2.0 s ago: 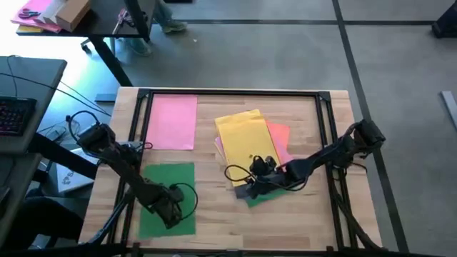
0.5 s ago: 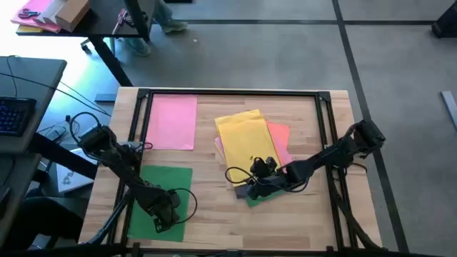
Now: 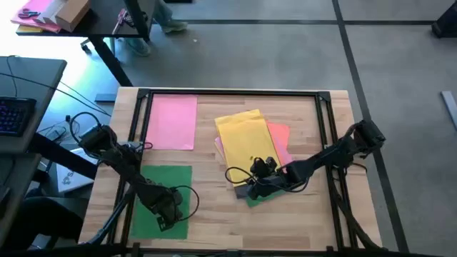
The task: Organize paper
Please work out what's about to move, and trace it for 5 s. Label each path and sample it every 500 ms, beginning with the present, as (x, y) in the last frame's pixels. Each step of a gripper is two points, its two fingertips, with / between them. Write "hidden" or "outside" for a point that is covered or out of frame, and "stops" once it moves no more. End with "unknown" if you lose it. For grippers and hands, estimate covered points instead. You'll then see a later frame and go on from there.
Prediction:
yellow paper sheet: (250, 150) (250, 150) (250, 150) (250, 150) (249, 150) (246, 149) (242, 149) (241, 150) (241, 149) (241, 146) (240, 137)
black paper sheet: (253, 161) (253, 161) (253, 161) (253, 161) (252, 160) (250, 160) (246, 159) stops
left gripper: (170, 207)/(168, 209) (169, 208)/(167, 210) (169, 208)/(166, 211) (170, 206)/(168, 208) (196, 192)/(193, 196) (222, 180)/(218, 191) (228, 172)/(226, 186) (227, 171)/(225, 185) (227, 171)/(224, 181) (225, 162)/(224, 166) (222, 135)/(221, 137)
right gripper: (246, 181)/(250, 194) (244, 181)/(249, 195) (245, 182)/(250, 196) (251, 177)/(255, 191) (270, 167)/(272, 178) (272, 166)/(274, 176) (268, 168)/(270, 177) (267, 168)/(268, 178) (266, 169)/(268, 178) (270, 166)/(272, 174) (272, 160)/(274, 166)

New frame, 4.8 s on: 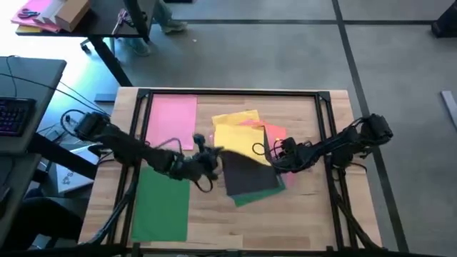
yellow paper sheet: (241, 143) (238, 128) (237, 119) (238, 116) (260, 116) (275, 119) (286, 124) (289, 134) (292, 144) (295, 139) (294, 130)
black paper sheet: (246, 159) (240, 161) (235, 168) (231, 181) (233, 185) stops
orange paper sheet: (246, 155) (240, 157) (236, 163) (233, 176) stops
stack of colored paper: (248, 158) (243, 159) (238, 165) (235, 177) (236, 181) stops
left gripper: (224, 148)/(222, 151) (221, 115)/(219, 117) (223, 94)/(222, 96) (231, 87)/(231, 90) (265, 87)/(264, 90) (268, 114)/(268, 117) (269, 134)/(269, 139) (265, 142)/(264, 152) (261, 150)/(259, 164) (241, 176)/(234, 190) (224, 184)/(217, 197)
right gripper: (273, 162)/(275, 169) (271, 156)/(272, 162) (268, 158)/(269, 163) (266, 168)/(268, 173) (278, 164)/(281, 174) (287, 158)/(288, 169) (292, 155)/(292, 165) (289, 157)/(290, 163) (287, 158)/(289, 162) (284, 157)/(286, 159) (282, 150)/(284, 152)

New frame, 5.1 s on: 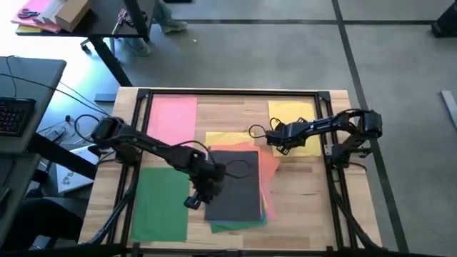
left gripper: (221, 185)/(215, 197) (217, 189)/(211, 199) (214, 175)/(210, 183) (209, 157)/(208, 164) (206, 173)/(205, 179) (207, 194)/(207, 200) (218, 189)/(217, 199) (230, 184)/(230, 195) (235, 182)/(235, 193) stops
right gripper: (281, 148)/(283, 151) (280, 146)/(282, 148) (274, 149)/(276, 153) (260, 163)/(262, 171) (243, 180)/(245, 188) (232, 197)/(239, 201) (237, 210)/(246, 211) (243, 213)/(252, 214) (247, 213)/(255, 213) (248, 211)/(257, 212) (245, 208)/(253, 209)

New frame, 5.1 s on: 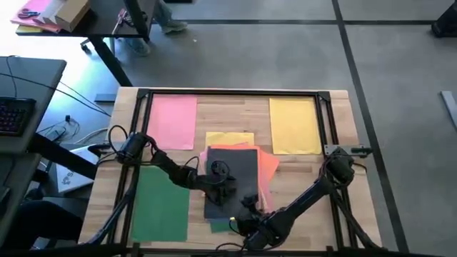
black paper sheet: (232, 183) (232, 183) (233, 183) (233, 183) (233, 183) (233, 183) (233, 183) (233, 183) (233, 175) (232, 147) (228, 117)
left gripper: (236, 179)/(236, 190) (236, 179)/(236, 190) (236, 179)/(236, 190) (236, 179)/(236, 190) (236, 179)/(236, 190) (236, 179)/(236, 190) (236, 179)/(236, 190) (237, 178)/(236, 189) (221, 180)/(221, 193) (203, 189)/(202, 203) (194, 197)/(192, 210)
right gripper: (244, 208)/(253, 209) (242, 207)/(250, 208) (243, 206)/(250, 207) (244, 207)/(250, 208) (244, 206)/(250, 207) (244, 206)/(249, 207) (244, 206)/(248, 207) (244, 206)/(247, 206) (243, 194)/(245, 194) (238, 155)/(240, 156) (231, 126)/(233, 127)

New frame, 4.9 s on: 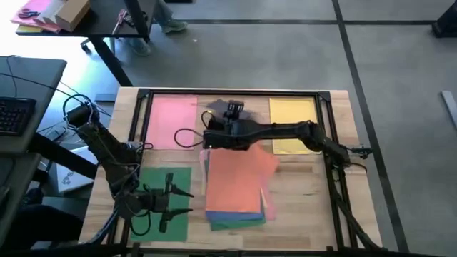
black paper sheet: (228, 116) (228, 120) (228, 128) (229, 128) stops
right gripper: (231, 123)/(233, 124) (228, 138)/(231, 139) (228, 151)/(230, 151) (231, 150)/(233, 151) (233, 147)/(236, 147) (236, 144)/(238, 145) (237, 144)/(239, 145) (237, 144)/(239, 145) (236, 145)/(240, 146) (235, 146)/(241, 147) (239, 160)/(246, 160)

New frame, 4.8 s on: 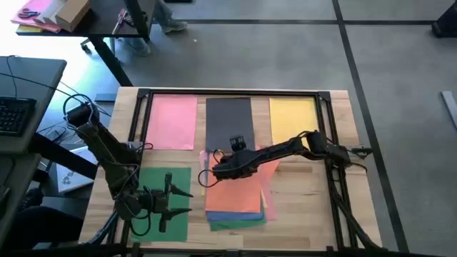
left gripper: (193, 196)/(192, 209) (200, 190)/(198, 203) (206, 184)/(205, 196) (229, 198)/(228, 208) (231, 197)/(230, 207) (234, 195)/(232, 206) (235, 182)/(235, 192) stops
right gripper: (235, 147)/(242, 147) (245, 178)/(253, 179) (255, 210)/(264, 211) (253, 224)/(261, 225) (255, 217)/(264, 218) (248, 212)/(256, 213) (247, 210)/(254, 211) (245, 212)/(253, 212) (248, 208)/(255, 210) (248, 206)/(253, 207) (250, 203)/(253, 204)

